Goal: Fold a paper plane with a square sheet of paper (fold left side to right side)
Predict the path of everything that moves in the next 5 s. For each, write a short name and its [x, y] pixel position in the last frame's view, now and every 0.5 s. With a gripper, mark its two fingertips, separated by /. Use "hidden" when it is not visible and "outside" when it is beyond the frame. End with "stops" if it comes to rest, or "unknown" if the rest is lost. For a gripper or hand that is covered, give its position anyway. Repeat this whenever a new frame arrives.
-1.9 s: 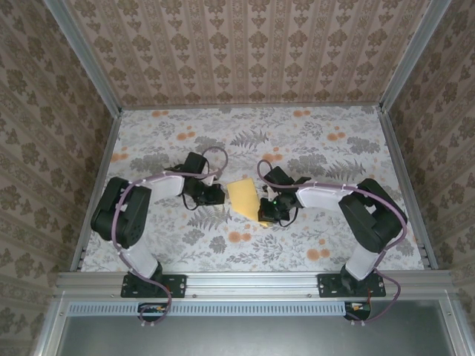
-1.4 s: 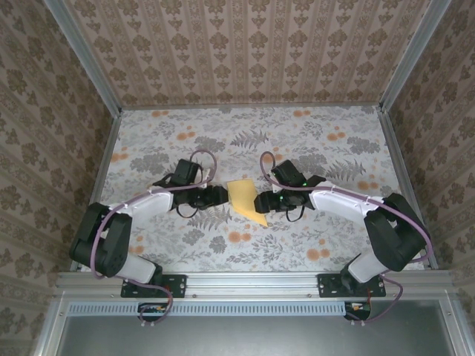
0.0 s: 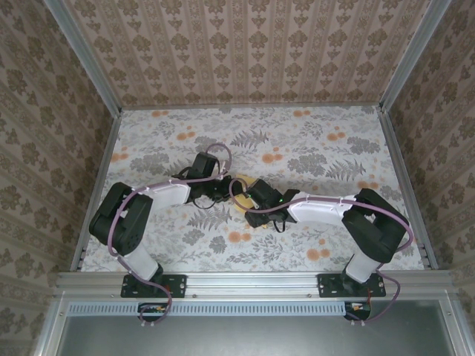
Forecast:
robot's right gripper: [251, 217]/[262, 210] [256, 213]/[257, 213] [255, 214]/[255, 214] [255, 213]/[255, 213] [255, 214]/[255, 214] [256, 202]/[263, 203] [255, 198]/[260, 200] [255, 199]/[255, 199] [260, 201]/[260, 201] stops

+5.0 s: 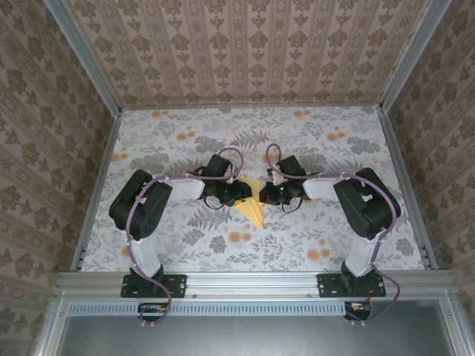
robot's left gripper: [244, 200]/[251, 197] [244, 194]/[249, 192] [253, 190]/[255, 189] [251, 194]/[252, 193] stops
robot's right gripper: [259, 200]/[259, 200] [259, 201]/[259, 201] [259, 201]/[259, 201] [260, 201]/[260, 201] [259, 199]/[262, 199] [253, 203]/[255, 204] [252, 214]/[254, 214] [255, 218]/[257, 218] [256, 222]/[258, 222] [259, 224]/[261, 225] [265, 232]/[266, 232]

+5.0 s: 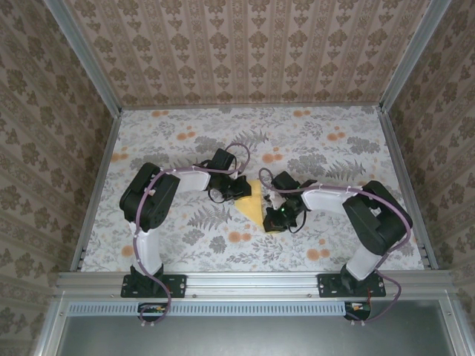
robot's left gripper: [249, 196]/[250, 196] [249, 196]/[250, 196] [248, 196]/[250, 195] [251, 199]/[252, 199] [255, 205]/[256, 205] [254, 205]/[254, 205] [246, 194]/[246, 194] [237, 180]/[237, 180] [222, 173]/[224, 172] [224, 179]/[232, 176] [242, 190]/[250, 187]
robot's right gripper: [266, 232]/[266, 232] [259, 218]/[259, 218] [258, 215]/[258, 215] [259, 215]/[259, 215] [259, 215]/[259, 215] [260, 215]/[260, 215] [260, 215]/[260, 215] [260, 215]/[261, 215] [260, 216]/[260, 216] [264, 201]/[275, 203] [271, 196]/[283, 198]

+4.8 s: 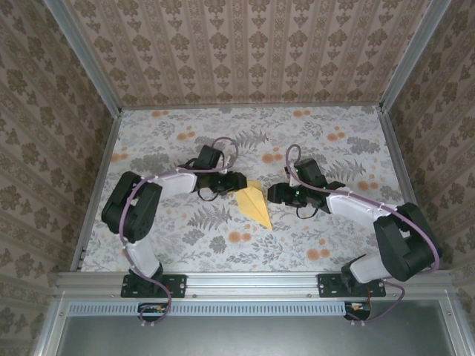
yellow paper: [253, 202] [254, 201] [252, 173] [253, 155] [257, 157] [266, 164] [272, 178] [265, 192] stops
robot's left gripper: [238, 189]/[246, 186] [251, 186]/[254, 185] [251, 152]/[251, 152] [251, 134]/[251, 134] [251, 137]/[252, 136] [220, 143]/[230, 139] [189, 157]/[204, 153] [185, 157]/[199, 153] [196, 167]/[209, 161] [240, 186]/[252, 181] [253, 179]/[254, 178]
robot's right gripper: [268, 196]/[280, 198] [275, 191]/[288, 195] [268, 182]/[281, 189] [257, 169]/[262, 175] [260, 156]/[260, 158] [268, 157]/[270, 157] [272, 175]/[274, 174] [263, 193]/[265, 189] [258, 200]/[276, 188] [279, 183]/[304, 185] [282, 177]/[304, 182]

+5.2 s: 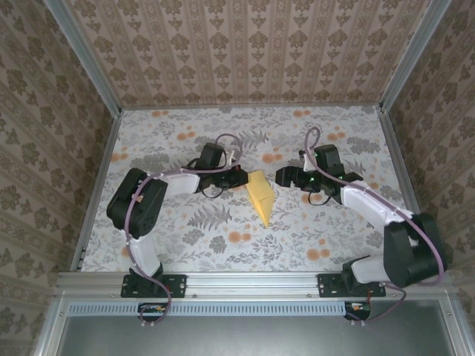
yellow paper: [260, 195] [258, 202] [260, 204] [260, 203] [260, 203] [259, 205] [260, 205] [260, 204] [260, 204] [261, 202] [263, 197]
robot's left gripper: [249, 181]/[249, 181] [248, 187]/[248, 187] [249, 188]/[249, 188] [250, 186]/[250, 186] [249, 188]/[249, 188] [248, 190]/[248, 190] [248, 190]/[248, 190] [250, 188]/[250, 188] [250, 188]/[250, 188] [247, 188]/[249, 188] [248, 190]/[260, 200]
robot's right gripper: [276, 178]/[293, 181] [261, 180]/[269, 182] [263, 183]/[264, 183] [265, 184]/[268, 185] [268, 187]/[269, 188] [268, 186]/[272, 187] [267, 188]/[275, 191] [263, 188]/[268, 190] [266, 190]/[268, 190] [269, 192]/[269, 192] [271, 185]/[271, 185]

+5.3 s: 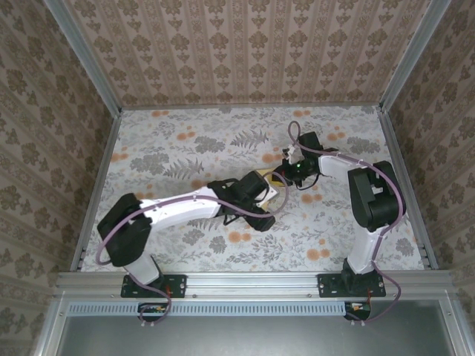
robot's left gripper: [255, 208]/[268, 222] [255, 206]/[267, 217] [258, 209]/[261, 211] [260, 211]/[260, 211] [260, 204]/[260, 204] [260, 198]/[261, 198] [258, 200]/[258, 200] [258, 199]/[258, 199] [253, 199]/[256, 198] [256, 195]/[256, 195] [252, 194]/[252, 194]
robot's right gripper: [270, 182]/[270, 182] [269, 184]/[269, 184] [269, 186]/[269, 186] [272, 171]/[284, 177] [284, 179]/[299, 186] [270, 187]/[283, 192] [262, 188]/[274, 193] [259, 183]/[268, 187] [259, 184]/[267, 188] [259, 183]/[267, 187] [258, 170]/[272, 177]

